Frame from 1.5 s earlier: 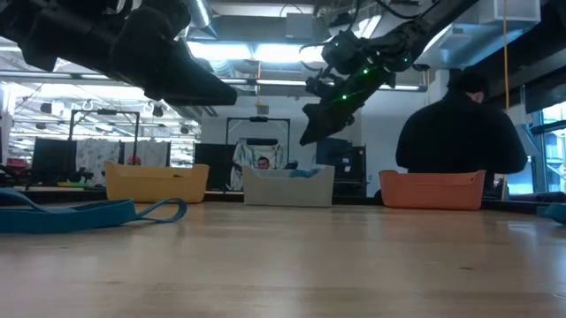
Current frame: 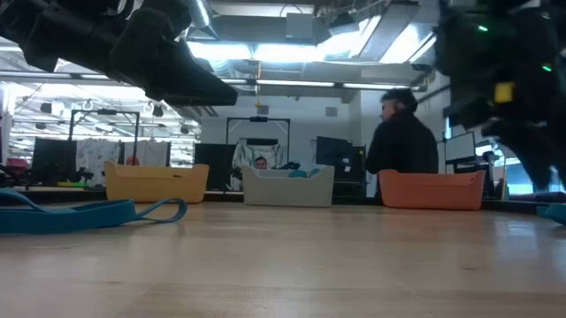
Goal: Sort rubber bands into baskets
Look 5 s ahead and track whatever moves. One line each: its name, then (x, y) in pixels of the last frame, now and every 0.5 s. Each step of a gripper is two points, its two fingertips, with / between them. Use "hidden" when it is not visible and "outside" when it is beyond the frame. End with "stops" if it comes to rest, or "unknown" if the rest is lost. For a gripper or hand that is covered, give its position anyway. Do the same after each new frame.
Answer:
blue rubber band: (555, 213) (539, 204) (523, 194) (422, 162) (353, 125) (322, 111) (313, 141) (307, 169) (305, 174) stops
robot's right gripper: outside/(549, 188) (562, 221)/(538, 215) (494, 195)/(492, 195) (408, 121)/(408, 120) (347, 85)/(347, 85) (318, 66)/(318, 66) (312, 110)/(313, 110) (313, 137)/(318, 136) (330, 141)/(335, 142) (412, 148)/(412, 150) (511, 180)/(496, 177)

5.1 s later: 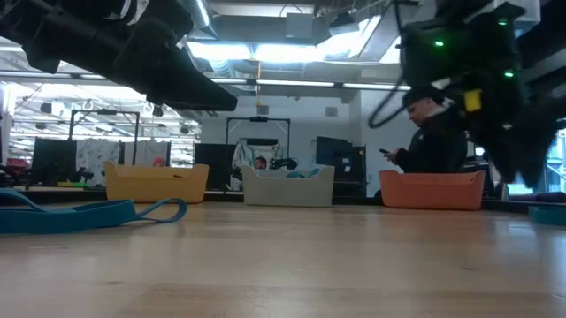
blue rubber band: (547, 216) (545, 215) (543, 215) (511, 209) (435, 193) (358, 178) (336, 170) (327, 164) (318, 157) (307, 163) (302, 175)
robot's right gripper: (533, 186)/(513, 182) outside outside (500, 211)/(499, 211) (375, 172)/(375, 171) (326, 145)/(326, 144) (304, 109)/(305, 109) (310, 100)/(311, 100) (304, 134)/(305, 134) (302, 141)/(306, 141) (317, 124)/(325, 124)

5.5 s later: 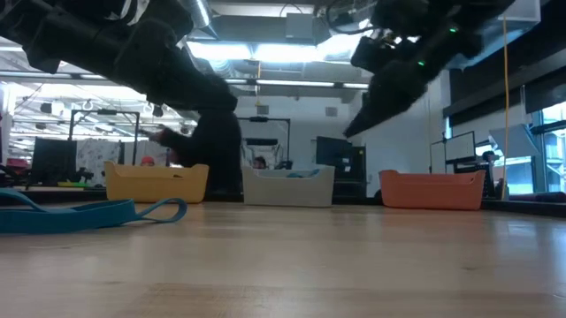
blue rubber band: (93, 209) (93, 209) (93, 209) (93, 209) (93, 208) (115, 195) (191, 167) (246, 149) (268, 142) (266, 147) (270, 163)
blue rubber band: (66, 219) (66, 219) (66, 219) (66, 219) (66, 218) (68, 212) (74, 216) (78, 221) stops
robot's left gripper: (235, 106)/(236, 103) (237, 112)/(235, 107) (182, 141)/(177, 134) (171, 196)/(168, 199) (165, 212)/(162, 215) (194, 186)/(194, 186) (243, 116)/(243, 116) (276, 99)/(276, 100) (286, 100)/(286, 100) (274, 112)/(274, 113) (272, 152)/(273, 152)
robot's right gripper: (347, 134)/(346, 136) (364, 149)/(359, 151) (369, 155)/(363, 156) (370, 156)/(364, 157) (371, 159)/(366, 160) (371, 160)/(366, 160) (374, 163)/(368, 163) (374, 163)/(368, 164) (374, 163)/(368, 164) (377, 167)/(370, 167) (377, 167)/(371, 167)

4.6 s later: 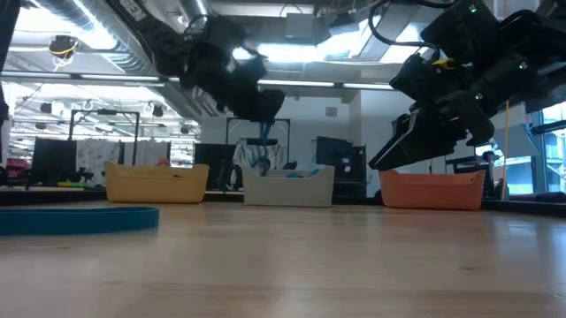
blue rubber band: (263, 150) (271, 166) (274, 164) (277, 163) (269, 183) (270, 190) (270, 192) (268, 194) (251, 201) stops
robot's left gripper: (273, 122)/(274, 122) (270, 155)/(272, 156) (267, 149)/(275, 150) (262, 148)/(271, 148) (268, 145)/(276, 145) (265, 179)/(275, 176) (273, 193)/(285, 190) (267, 198)/(277, 195) (272, 195)/(278, 196) (261, 205)/(266, 208) (267, 203)/(275, 202)

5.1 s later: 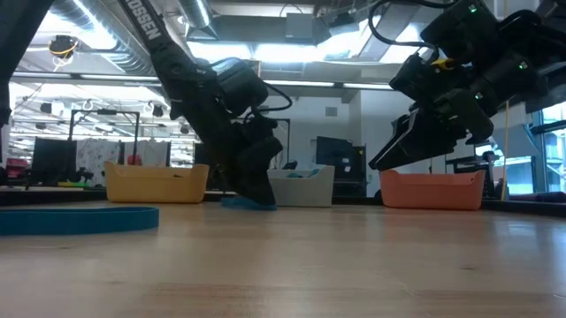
blue rubber band: (249, 204) (248, 204) (248, 204) (251, 198) (265, 170) (279, 141) (272, 145) (268, 164) (265, 162) (265, 165) (266, 171)
robot's left gripper: (264, 205)/(272, 204) (273, 198)/(280, 197) (266, 207)/(273, 207) (265, 208)/(267, 210) (282, 175)/(282, 175) (299, 106)/(299, 106) (286, 113)/(286, 113) (281, 151)/(281, 151) (275, 141)/(276, 141) (268, 174)/(269, 174) (279, 164)/(285, 163)

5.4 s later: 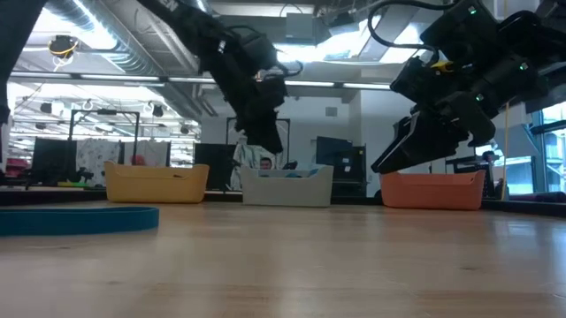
blue rubber band: (78, 221) (78, 221) (78, 221) (78, 221) (86, 221) (138, 208) (238, 171) (272, 140) (272, 146) (278, 174) (278, 174)
robot's left gripper: (276, 152)/(281, 151) (263, 153)/(265, 150) (226, 158)/(219, 154) (147, 205)/(130, 206) (160, 218)/(153, 219) (213, 192)/(212, 193) (274, 135)/(274, 135) (280, 110)/(281, 110) (276, 117)/(277, 117) (266, 153)/(271, 155) (263, 123)/(269, 124)

